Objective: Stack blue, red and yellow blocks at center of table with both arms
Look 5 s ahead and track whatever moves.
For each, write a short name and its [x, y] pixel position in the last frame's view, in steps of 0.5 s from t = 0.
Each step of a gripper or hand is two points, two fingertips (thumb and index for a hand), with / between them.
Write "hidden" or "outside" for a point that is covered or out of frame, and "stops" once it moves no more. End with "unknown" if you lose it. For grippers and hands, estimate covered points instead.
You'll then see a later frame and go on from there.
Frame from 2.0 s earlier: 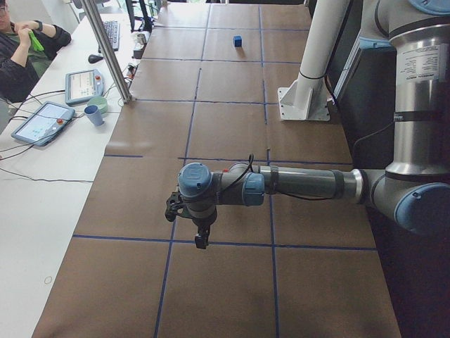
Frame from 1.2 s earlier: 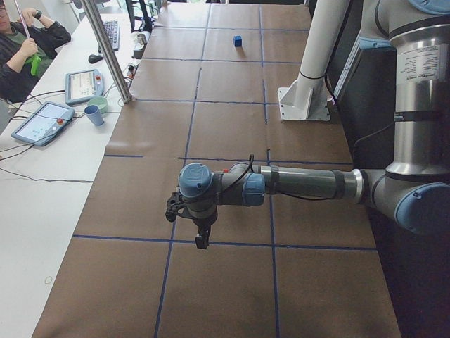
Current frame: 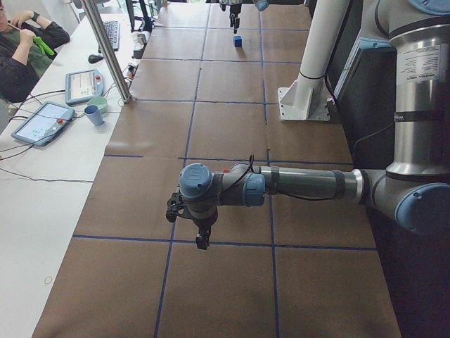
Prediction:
blue block: [238, 42] [237, 42] [237, 42] [232, 45] [224, 63] [216, 87] [217, 92] [217, 97] stops
green-handled reacher stick: [32, 38] [39, 40] [47, 42] [49, 43] [49, 43] [49, 43] [49, 42] [48, 41] [47, 40] stops
hand on the left: [30, 31]/[35, 35] [40, 35]/[46, 38] [51, 38]/[57, 42] [58, 42]/[66, 46] [59, 44]/[68, 47] [59, 44]/[69, 47] [59, 44]/[68, 47] [58, 43]/[67, 47] [57, 43]/[65, 46] [55, 44]/[63, 46] [54, 46]/[61, 48]
hand on the right: [18, 24]/[11, 26] [19, 27]/[14, 29] [21, 29]/[16, 33] [21, 31]/[16, 34] [20, 30]/[16, 33] [20, 30]/[15, 32] [20, 28]/[15, 31] [20, 26]/[15, 29] [19, 24]/[14, 27] [19, 22]/[13, 24] [19, 21]/[12, 22]
robot's left gripper: [207, 244]/[212, 219] [207, 244]/[212, 220] [207, 245]/[212, 220] [207, 244]/[212, 220] [207, 244]/[212, 219] [206, 243]/[212, 219] [207, 244]/[212, 219] [207, 244]/[212, 219] [205, 242]/[211, 218] [186, 226]/[197, 204] [185, 198]/[196, 178]
robot's right gripper: [235, 35]/[232, 30] [239, 42]/[235, 36] [239, 44]/[236, 39] [234, 46]/[232, 43] [223, 65]/[223, 61] [215, 89]/[217, 84] [215, 100]/[217, 94] [216, 102]/[218, 95] [208, 97]/[211, 87] [195, 75]/[197, 67] [193, 44]/[193, 37]

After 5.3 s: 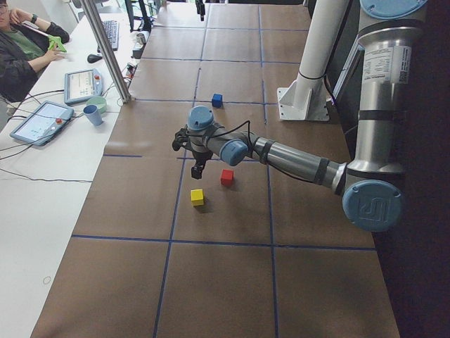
red block: [227, 177] [227, 177] [227, 177] [227, 177] [228, 177] [228, 176] [226, 165] [222, 135] [220, 110] [220, 93] [220, 93]
hand on the left: [53, 48]/[60, 50] [53, 46]/[60, 47] [52, 43]/[60, 44] [52, 41]/[60, 42] [52, 37]/[61, 37] [52, 34]/[61, 34] [51, 33]/[61, 35] [52, 35]/[62, 36] [54, 36]/[63, 37] [58, 39]/[66, 38] [58, 41]/[66, 41]
hand on the right: [18, 20]/[11, 21] [19, 22]/[13, 24] [20, 24]/[14, 27] [20, 26]/[15, 30] [21, 28]/[16, 32] [22, 29]/[17, 34] [23, 30]/[18, 36] stops
robot's left gripper: [200, 178]/[209, 161] [215, 172]/[222, 156] [221, 176]/[227, 161] [221, 181]/[227, 166] [222, 184]/[228, 169] [224, 184]/[228, 173] [222, 175]/[226, 166] [214, 144]/[217, 136] [218, 112]/[220, 105] [218, 98]/[220, 91] [219, 95]/[221, 89]
robot's right gripper: [203, 23]/[200, 17] [223, 5]/outside [229, 3]/outside [229, 3]/outside [229, 3]/outside [229, 3]/outside [229, 3]/outside [231, 3]/outside [234, 2]/outside stops

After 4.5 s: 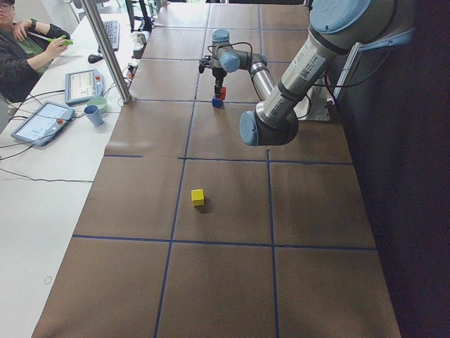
green-handled reacher stick: [49, 39] [49, 40] [49, 42] [48, 41] [48, 43] [50, 47] [51, 51] stops
hand on the left: [58, 39]/[66, 38] [58, 41]/[66, 41] [58, 42]/[65, 44] [57, 43]/[65, 46] [57, 46]/[66, 48] [58, 50]/[67, 52] [60, 54]/[68, 56] stops
robot's left gripper: [218, 98]/[220, 91] [219, 95]/[221, 89] [218, 96]/[220, 90] [217, 96]/[218, 90] [215, 96]/[217, 90] [215, 97]/[217, 91] [213, 97]/[217, 86] [202, 106]/[208, 95] [184, 148]/[193, 134] [192, 194]/[197, 176] [199, 201]/[199, 182]

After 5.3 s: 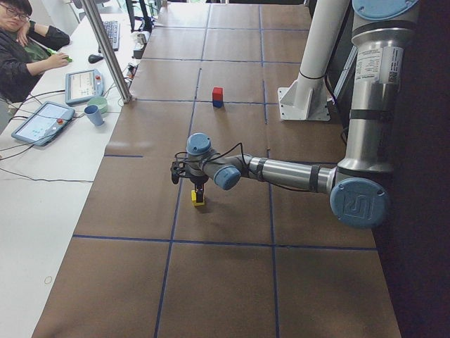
yellow block: [198, 197] [198, 197] [196, 190] [191, 168] [190, 146] [200, 122] [210, 99] [216, 84] stops
robot's left gripper: [200, 201]/[200, 183] [201, 205]/[201, 188] [200, 207]/[200, 193] [196, 193]/[197, 183] [191, 145]/[193, 136] [205, 106]/[207, 99] [216, 90]/[218, 84] [217, 90]/[218, 85] [216, 92]/[218, 86] [215, 92]/[218, 83] [211, 90]/[214, 80]

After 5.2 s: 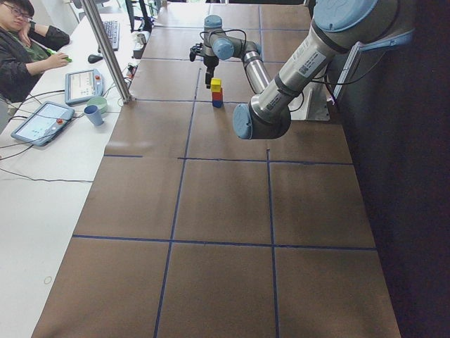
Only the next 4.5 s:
robot's left gripper: [209, 89]/[212, 79] [195, 111]/[202, 99] [179, 168]/[190, 152] [194, 223]/[202, 202] [210, 246]/[216, 222] [212, 252]/[219, 228] [212, 252]/[218, 228] [211, 250]/[218, 227] stops

